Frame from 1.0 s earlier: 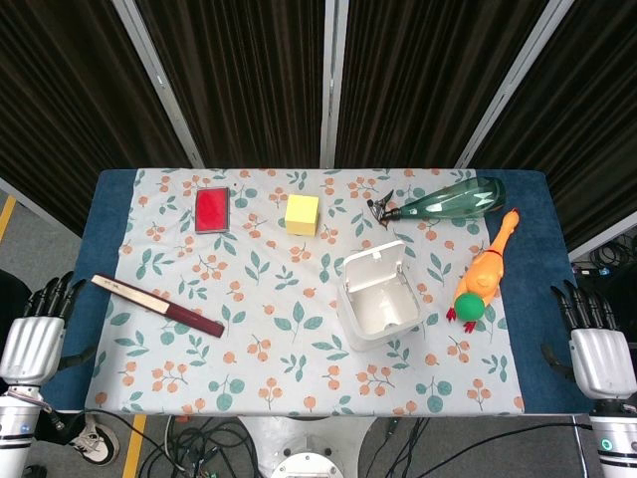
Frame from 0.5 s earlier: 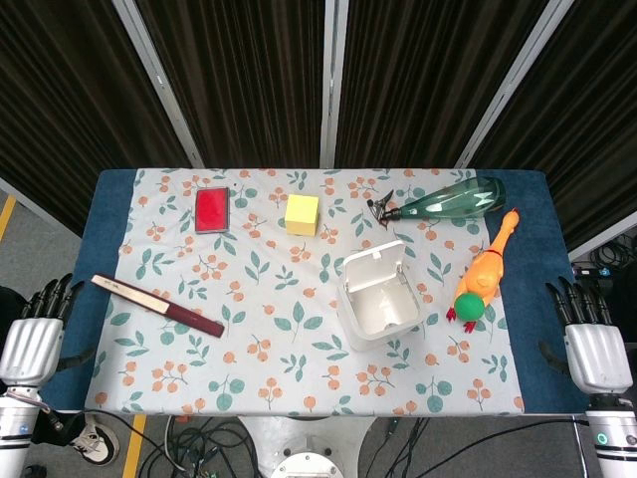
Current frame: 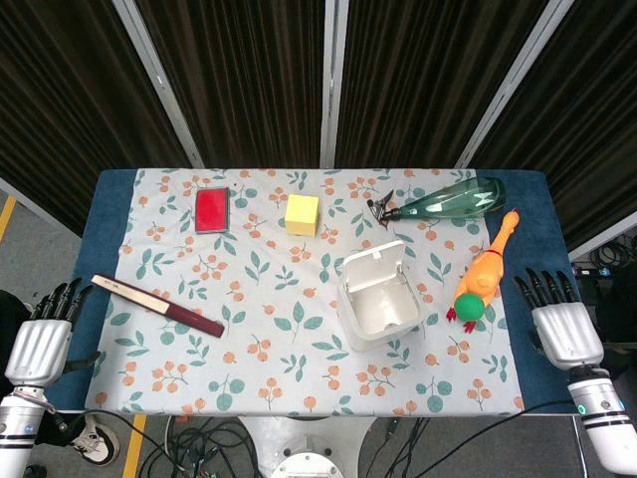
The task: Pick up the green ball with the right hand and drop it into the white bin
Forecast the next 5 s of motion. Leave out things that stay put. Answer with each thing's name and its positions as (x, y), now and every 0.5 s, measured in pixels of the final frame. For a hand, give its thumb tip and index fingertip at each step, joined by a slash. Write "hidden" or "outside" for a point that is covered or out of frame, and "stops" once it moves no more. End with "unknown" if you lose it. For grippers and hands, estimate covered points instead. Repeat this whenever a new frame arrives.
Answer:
green ball: (469, 307) (469, 307) (469, 307) hidden hidden hidden hidden (464, 298) (449, 286) (407, 297) (375, 292)
right robot hand: (530, 333)/(516, 278) (499, 325)/(477, 279) (473, 319)/(455, 285) (463, 317)/(444, 284) (462, 316)/(442, 283) (464, 316)/(446, 287) (465, 315)/(451, 292) (462, 309)/(449, 285) (456, 302)/(439, 273) (415, 312)/(395, 287) (416, 324)/(381, 269)

